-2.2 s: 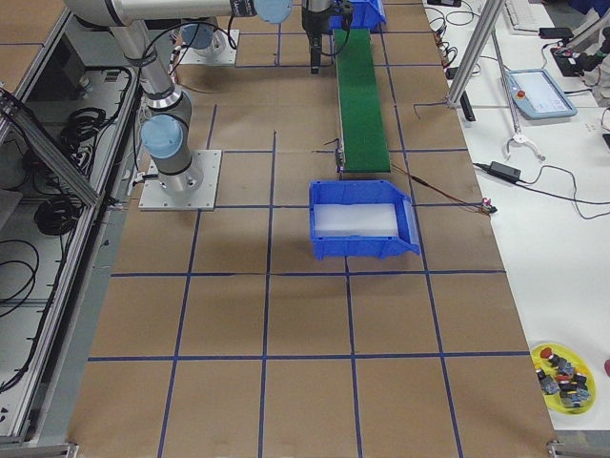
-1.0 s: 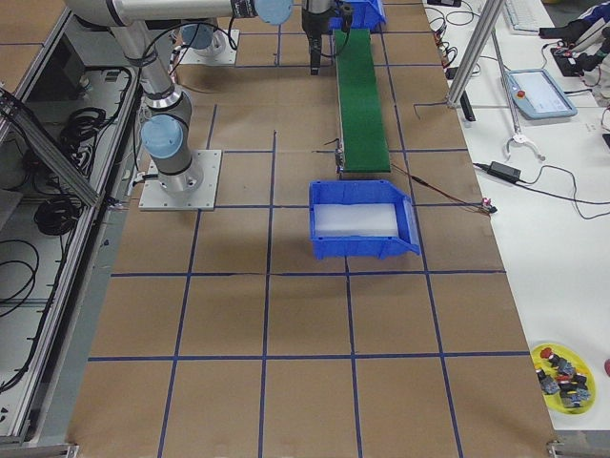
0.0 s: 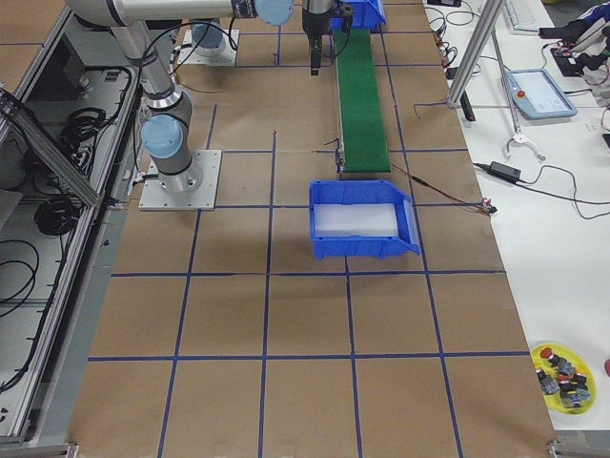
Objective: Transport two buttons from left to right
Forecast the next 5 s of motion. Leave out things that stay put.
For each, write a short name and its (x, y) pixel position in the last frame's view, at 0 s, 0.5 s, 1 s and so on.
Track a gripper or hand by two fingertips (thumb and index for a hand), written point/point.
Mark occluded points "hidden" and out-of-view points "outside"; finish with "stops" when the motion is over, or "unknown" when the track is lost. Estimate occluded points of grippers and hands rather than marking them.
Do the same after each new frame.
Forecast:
robot's left gripper: outside outside outside outside outside/(334, 8) (333, 9)/(332, 18) (332, 11)/(332, 20) (334, 10)/(334, 14) outside outside outside

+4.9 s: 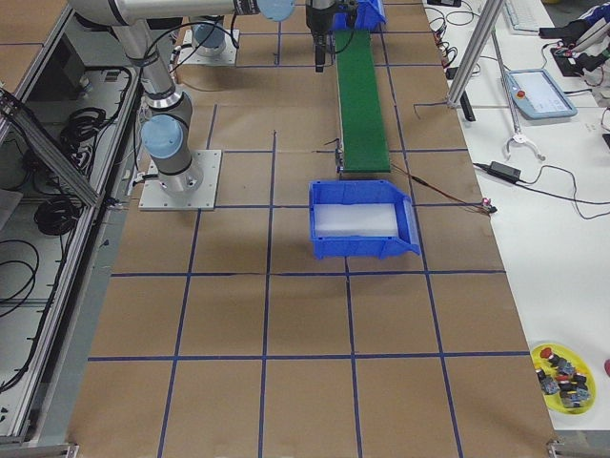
yellow-capped push button: hidden hidden hidden hidden (352, 49) (352, 52) (353, 55) (353, 59) (353, 63) (353, 67) (354, 71)
robot's left gripper: outside (354, 13)/(354, 18) (351, 41)/(351, 46) (352, 45)/(352, 50) (358, 26)/(359, 38) (360, 0)/(362, 12) outside outside outside outside/(353, 4) (350, 8)/(351, 17)

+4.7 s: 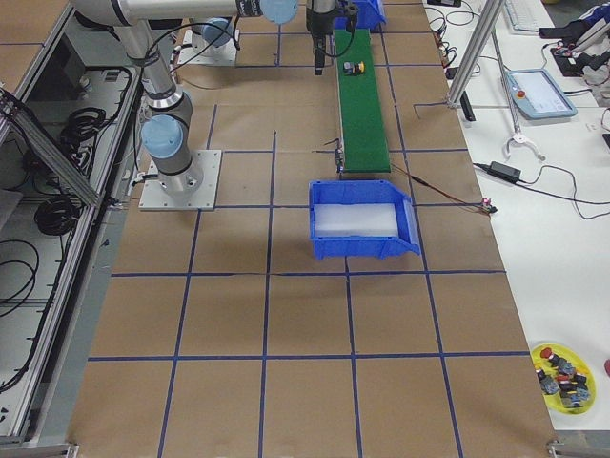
yellow-capped push button: (354, 69) (354, 73) (354, 77) (355, 81) (356, 85) (356, 89) (357, 92) (357, 96) (358, 100) (358, 104) (358, 108)
robot's left gripper: (351, 3)/(352, 12) (350, 10)/(350, 19) (351, 13)/(351, 18) (354, 2)/(354, 6) outside outside (354, 9)/(356, 14) (351, 29)/(353, 34) (351, 38)/(353, 43) (352, 32)/(357, 41) (351, 10)/(356, 21)
robot's right gripper: (318, 56)/(318, 75) (319, 55)/(319, 75) (319, 56)/(319, 75) (319, 56)/(319, 75) (319, 55)/(319, 74) (320, 56)/(320, 75) (334, 67)/(334, 86) (349, 76)/(350, 95) (356, 77)/(358, 96) stops

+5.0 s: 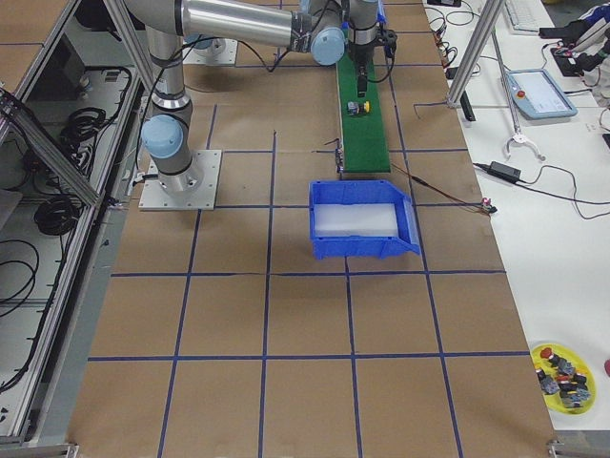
yellow-capped push button: (358, 108) (359, 112) (359, 116) (360, 120) (360, 124) (363, 127) (366, 132) (368, 142) (360, 177) (351, 203) (342, 216)
robot's left gripper: (351, 9)/(356, 20) outside/(335, 1) outside stops
robot's right gripper: (360, 78)/(361, 97) (369, 89)/(371, 108) (367, 99)/(369, 118) (359, 108)/(360, 127) (357, 119)/(359, 136) (363, 131)/(364, 139) (369, 133)/(369, 141) (370, 165)/(372, 174) (360, 192)/(361, 203) (349, 209)/(350, 219) (342, 217)/(344, 227)

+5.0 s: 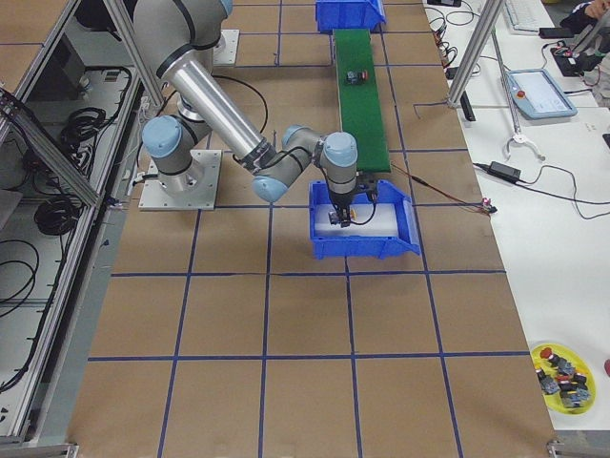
red-capped push button: (356, 76) (357, 80) (357, 84) hidden hidden (359, 97) (360, 101) (360, 106) (360, 111) (361, 115) (362, 120)
robot's right gripper: (342, 217)/(343, 227) (344, 216)/(346, 230) (350, 208)/(353, 231) (368, 186)/(370, 210) (380, 138)/(384, 160) (372, 93)/(376, 109) (362, 80)/(364, 96) (362, 89)/(364, 105) (365, 96)/(367, 114) (365, 106)/(367, 123) (360, 115)/(362, 132)

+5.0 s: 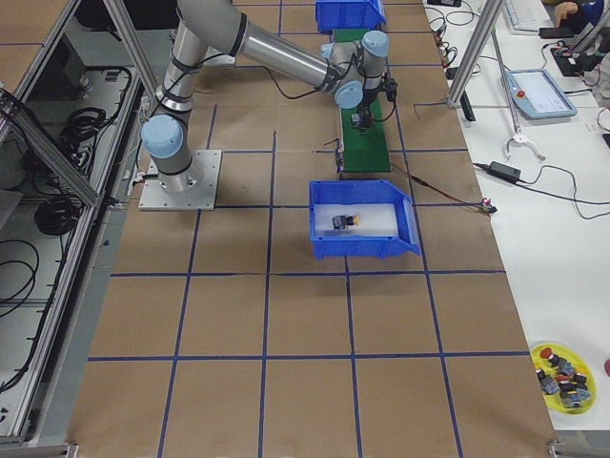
red-capped push button: (362, 120) (364, 121) (368, 129) (374, 146) (375, 172) (375, 198) (372, 217) (371, 221) stops
person's hand: (556, 14)/(557, 21) (557, 17)/(559, 24) (553, 13)/(553, 19) (545, 5)/(543, 10) stops
robot's right gripper: (360, 115)/(362, 132) (362, 121)/(363, 131) (371, 119)/(372, 128) (374, 145)/(376, 156) (372, 180)/(374, 192) (375, 205)/(378, 217) (371, 213)/(374, 225) (369, 219)/(371, 230) (371, 213)/(375, 233) (386, 196)/(393, 221) (388, 144)/(393, 170)

